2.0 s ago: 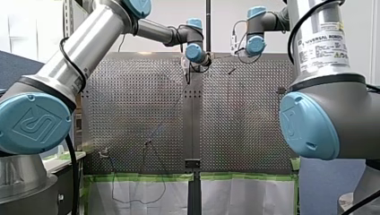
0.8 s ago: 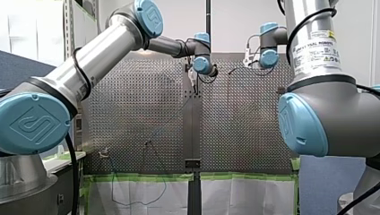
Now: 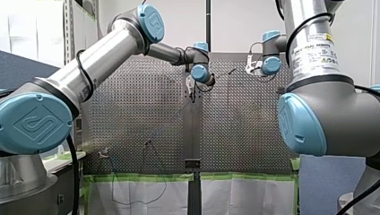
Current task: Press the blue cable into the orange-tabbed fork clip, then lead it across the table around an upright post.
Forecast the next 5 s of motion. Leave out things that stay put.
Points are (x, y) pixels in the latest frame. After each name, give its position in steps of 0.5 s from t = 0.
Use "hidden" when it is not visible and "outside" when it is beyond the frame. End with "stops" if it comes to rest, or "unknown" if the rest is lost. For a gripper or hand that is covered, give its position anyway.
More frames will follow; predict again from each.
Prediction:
blue cable: (163, 128) (164, 128) (167, 125) (173, 121) (179, 117) (183, 114) (187, 111) (189, 110) stops
robot's left gripper: (212, 81) (212, 81) (213, 82) (213, 82) (213, 82) (212, 82) (211, 82) (211, 82) (211, 83) (211, 84) (206, 89)
robot's right gripper: (264, 71) (262, 77) (259, 95) (264, 116) (266, 133) (269, 144) (274, 157) (280, 167) (282, 164) (283, 174) (281, 177)

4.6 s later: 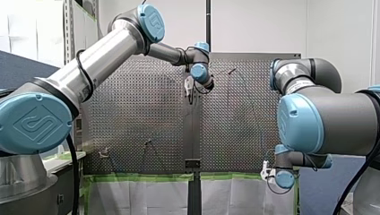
robot's left gripper: (210, 85) (205, 90) (203, 90) (209, 82) (218, 68) (218, 58) (223, 57) (222, 63) (216, 65) (210, 66) (210, 66)

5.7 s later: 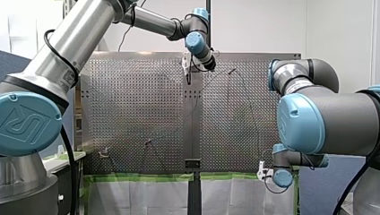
robot's left gripper: (212, 66) (211, 67) (207, 64) (202, 52) (197, 40) (193, 39) (196, 68) (193, 83) (187, 93) (182, 101) (177, 111)

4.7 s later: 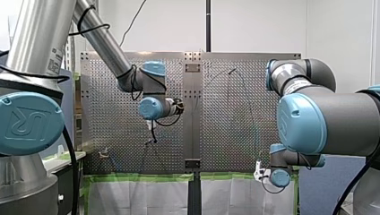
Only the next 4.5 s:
robot's left gripper: (180, 106) (173, 114) (164, 128) (167, 126) stops

